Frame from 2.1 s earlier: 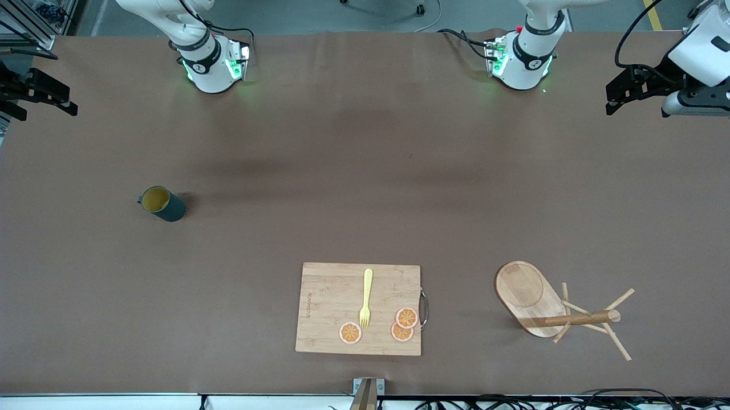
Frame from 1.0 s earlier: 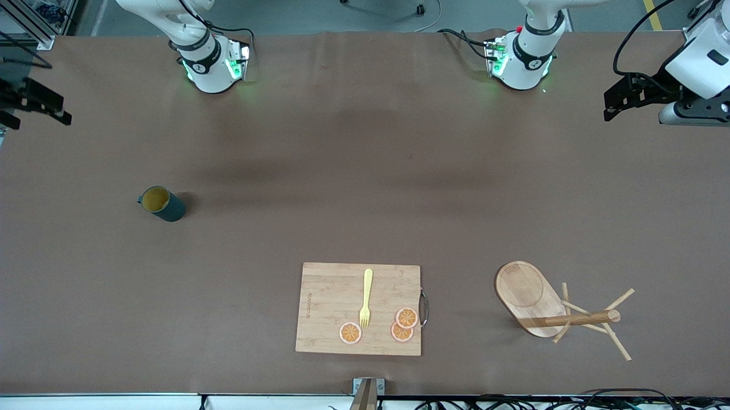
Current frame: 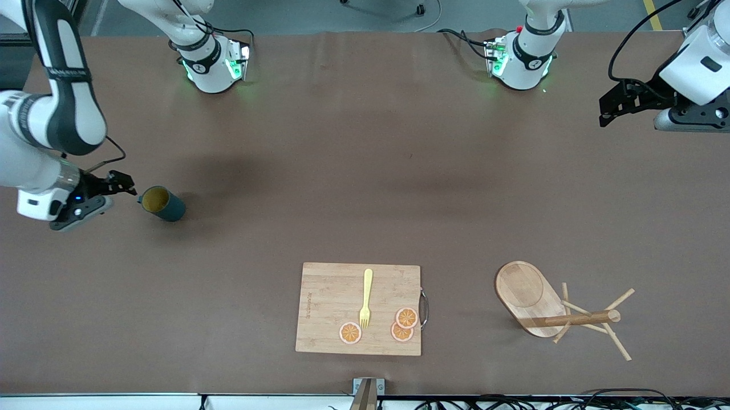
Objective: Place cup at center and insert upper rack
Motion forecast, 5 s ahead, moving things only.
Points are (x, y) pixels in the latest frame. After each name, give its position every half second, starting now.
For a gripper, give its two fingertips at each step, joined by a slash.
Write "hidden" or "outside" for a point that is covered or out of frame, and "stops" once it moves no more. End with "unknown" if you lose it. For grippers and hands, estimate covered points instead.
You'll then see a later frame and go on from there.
dark teal cup: (163, 204) (163, 204) (171, 202) (205, 195) (296, 174) (342, 169) (371, 169) (386, 169) stops
robot's left gripper: (603, 123)/(653, 125) (601, 125)/(650, 126) (601, 126)/(651, 126) (604, 126)/(654, 126) (604, 140)/(651, 134) (542, 153)/(585, 144) (482, 153)/(520, 142) (420, 136)/(452, 119) (391, 118)/(419, 101) (367, 132)/(392, 117) (365, 151)/(385, 137)
robot's right gripper: (102, 209)/(132, 192) (136, 216)/(160, 198) (149, 213)/(158, 206) (174, 204)/(175, 203) (285, 177)/(286, 177) (354, 162)/(355, 162) (366, 172)/(378, 170) (339, 167)/(371, 163) (236, 188)/(272, 178) (109, 204)/(149, 197) (51, 202)/(96, 200)

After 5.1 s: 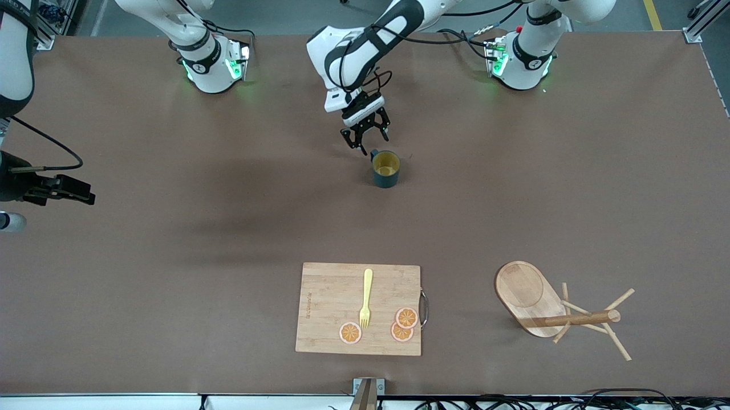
dark teal cup: (386, 169) (386, 169) (387, 170) (385, 178) (399, 190) (443, 212) (491, 245) (521, 273) (537, 291) (551, 302) (561, 307)
robot's left gripper: (366, 153)/(386, 140) (367, 161)/(384, 151) (372, 167)/(384, 159) (370, 171)/(375, 167) (377, 186)/(381, 181) (424, 202)/(428, 195) (483, 240)/(485, 231) (518, 269)/(518, 260) (540, 285)/(539, 277) (562, 297)/(559, 289) (569, 301)/(565, 293)
robot's right gripper: (47, 200)/(91, 200) (48, 183)/(90, 183) (38, 153)/(81, 153) (30, 136)/(75, 136) (25, 129)/(71, 129) stops

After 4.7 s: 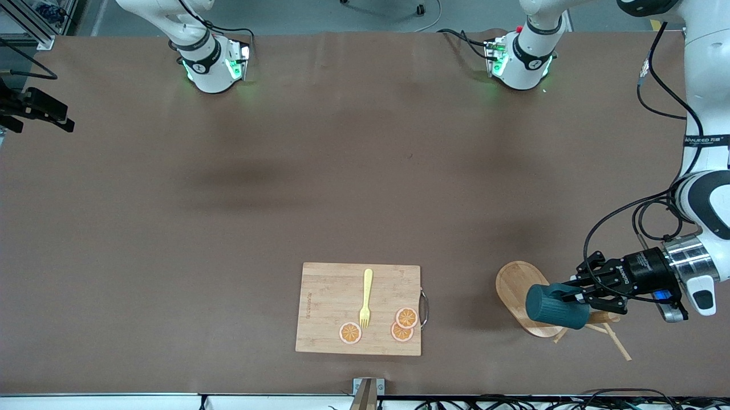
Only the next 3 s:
robot's left gripper: (564, 299)/(562, 291) (572, 302)/(569, 294) (580, 312)/(569, 286) (600, 286)/(604, 257) (618, 221)/(655, 216) (591, 153)/(638, 153) (586, 127)/(632, 127)

